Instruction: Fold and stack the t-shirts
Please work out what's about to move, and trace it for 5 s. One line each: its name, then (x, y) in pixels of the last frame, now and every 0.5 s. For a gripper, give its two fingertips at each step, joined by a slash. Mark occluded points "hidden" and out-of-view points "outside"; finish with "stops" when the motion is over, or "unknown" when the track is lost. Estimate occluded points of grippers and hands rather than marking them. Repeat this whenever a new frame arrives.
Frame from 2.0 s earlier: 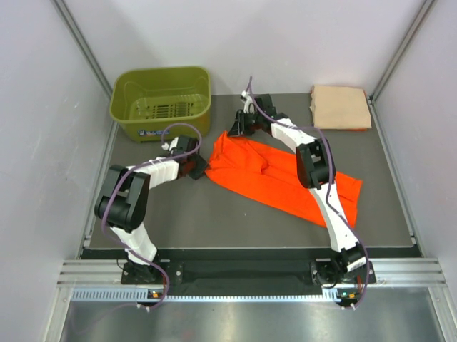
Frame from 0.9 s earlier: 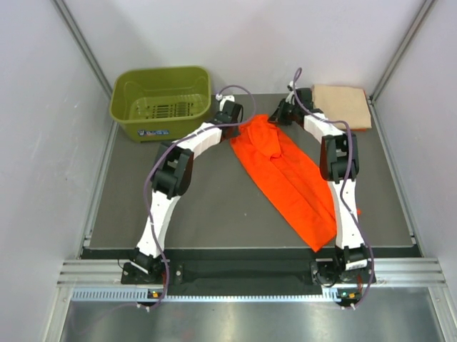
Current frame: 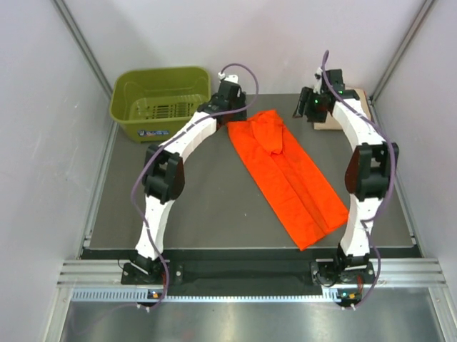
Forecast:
orange t-shirt: (287, 177) (288, 177) (288, 177) (277, 182) (264, 186) (255, 189) (251, 190) (251, 190) (251, 190) (251, 187) (252, 179)
robot's left gripper: (230, 115)/(244, 115) (266, 192)/(279, 193) (271, 218)/(284, 217) (277, 218)/(277, 218) (251, 219)/(251, 219) (209, 217)/(218, 216) (206, 241)/(218, 238) (205, 249)/(217, 245) (202, 257)/(215, 253) (214, 249)/(214, 249) (229, 217)/(229, 217)
robot's right gripper: (294, 117)/(307, 120) (300, 182)/(315, 185) (309, 188)/(326, 190) (310, 193)/(326, 195) (307, 195)/(322, 197) (291, 205)/(305, 206) (276, 249)/(285, 249) (270, 253)/(279, 255) (265, 254)/(272, 256) (272, 253)/(272, 253) (274, 226)/(274, 226)

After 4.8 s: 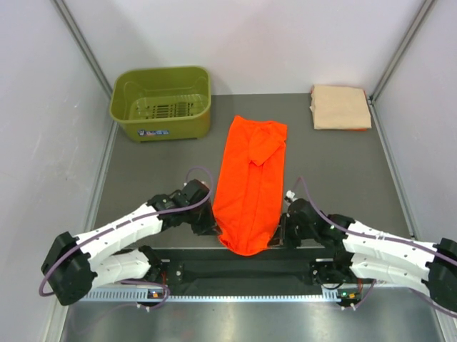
orange t-shirt: (252, 185) (253, 172) (253, 164) (253, 162) (253, 161) (253, 161) (253, 161) (254, 159) (254, 153) stops
robot's left gripper: (221, 233)/(221, 233) (230, 197)/(230, 197) (228, 161)/(228, 161) (232, 157)/(232, 157) (232, 155)/(232, 155) (228, 154)/(236, 151) (229, 157)/(235, 155) (240, 170)/(245, 169) (243, 167)/(249, 166) (238, 155)/(244, 154) (234, 163)/(246, 163)
robot's right gripper: (269, 243)/(269, 243) (279, 207)/(279, 207) (277, 182)/(277, 182) (279, 172)/(279, 172) (281, 168)/(281, 169) (278, 161)/(287, 165) (282, 166)/(288, 168) (262, 175)/(269, 176) (262, 147)/(269, 148) (266, 151)/(277, 153) (282, 177)/(296, 181)

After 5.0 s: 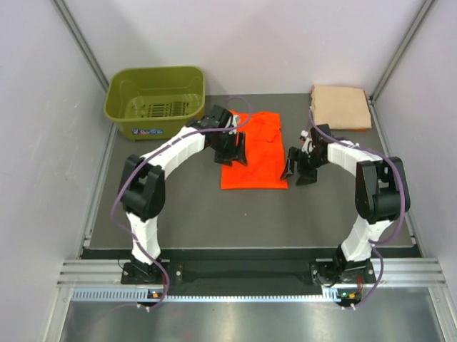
orange t-shirt: (253, 151) (253, 151) (253, 151) (253, 151) (253, 151) (253, 152) (251, 185) (248, 191) (246, 179) (246, 176) (246, 175)
robot's left gripper: (232, 165)/(246, 164) (212, 189)/(227, 184) (216, 194)/(227, 184) (222, 190)/(228, 183) (223, 188)/(226, 185) (223, 185)/(223, 185) (220, 219)/(220, 219) (213, 215)/(213, 215) (217, 161)/(217, 161) (220, 156)/(220, 156) (213, 156)/(224, 151)
robot's right gripper: (282, 179)/(296, 184) (284, 183)/(295, 192) (284, 182)/(292, 190) (284, 182)/(290, 189) (282, 182)/(286, 186) (284, 185)/(284, 185) (287, 219)/(287, 219) (289, 212)/(289, 212) (278, 169)/(278, 169) (277, 162)/(277, 162) (274, 155)/(282, 159)

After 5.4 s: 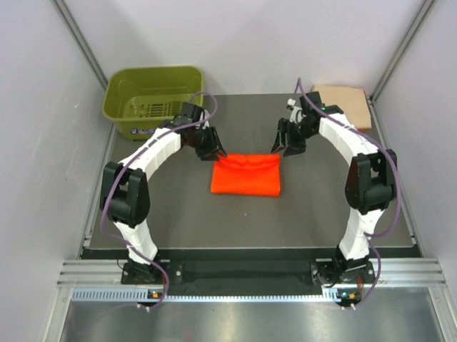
robot's left gripper: (221, 159)/(227, 156) (227, 181)/(229, 181) (229, 178)/(231, 177) (233, 183)/(235, 183) (228, 179)/(230, 178) (219, 191)/(220, 191) (228, 166)/(229, 166) (223, 163)/(224, 163) (222, 163)/(225, 162) (225, 161)/(230, 157) (231, 168)/(238, 163)
robot's right gripper: (272, 154)/(282, 156) (257, 186)/(258, 186) (256, 185)/(256, 185) (257, 194)/(257, 195) (266, 186)/(266, 186) (270, 191)/(271, 192) (265, 173)/(266, 173) (261, 164)/(262, 164) (270, 156)/(270, 156) (269, 157)/(270, 158) (268, 190)/(269, 191)

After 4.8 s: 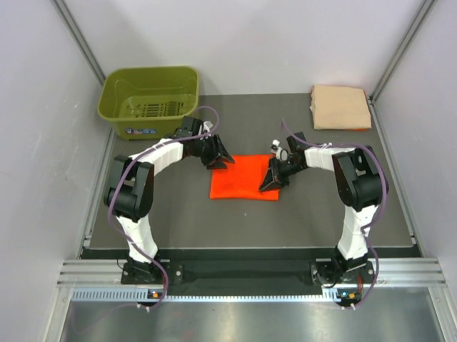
orange t-shirt: (244, 177) (245, 177) (246, 177) (245, 177) (244, 176) (264, 156) (279, 127) (299, 114) (317, 107) (325, 103) (331, 99)
robot's left gripper: (228, 166)/(234, 162) (235, 158)/(241, 154) (239, 163)/(245, 161) (234, 169)/(241, 167) (227, 168)/(235, 166) (222, 178)/(229, 175) (218, 184)/(225, 180) (217, 186)/(224, 183) (217, 189)/(225, 186) stops
robot's right gripper: (260, 189)/(261, 190) (270, 178)/(276, 180) (271, 163)/(284, 166) (264, 163)/(274, 166) (260, 165)/(260, 165) (279, 136)/(279, 136) (287, 105)/(288, 105) (310, 90)/(310, 90) (323, 86)/(323, 86) (334, 80)/(334, 80) (341, 76)/(341, 76)

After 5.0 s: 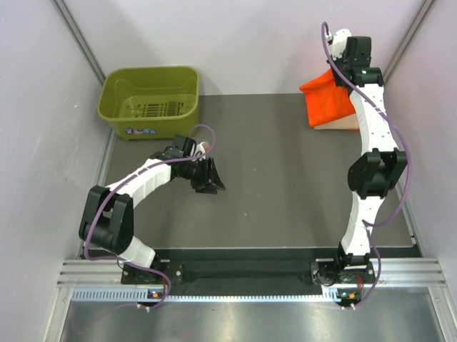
orange t-shirt: (331, 99) (332, 102) (333, 105) (335, 107) (337, 108) (340, 106) stops
robot's left gripper: (218, 192)/(225, 189) (218, 193)/(225, 190) (219, 189)/(226, 186) (220, 188)/(227, 185) (219, 185)/(227, 182) (219, 185)/(227, 181) (223, 185)/(230, 181) (226, 180)/(234, 177) (229, 180)/(237, 176) (228, 185)/(236, 182) (230, 182)/(239, 179)
robot's right gripper: (341, 76)/(342, 76) (341, 79)/(341, 79) (349, 85)/(349, 85) (358, 88)/(358, 88) (361, 96)/(361, 96) (362, 96)/(362, 96) (358, 95)/(369, 97) (366, 81)/(385, 84) (362, 81)/(365, 82) (365, 99)/(366, 99) (372, 102)/(373, 103)

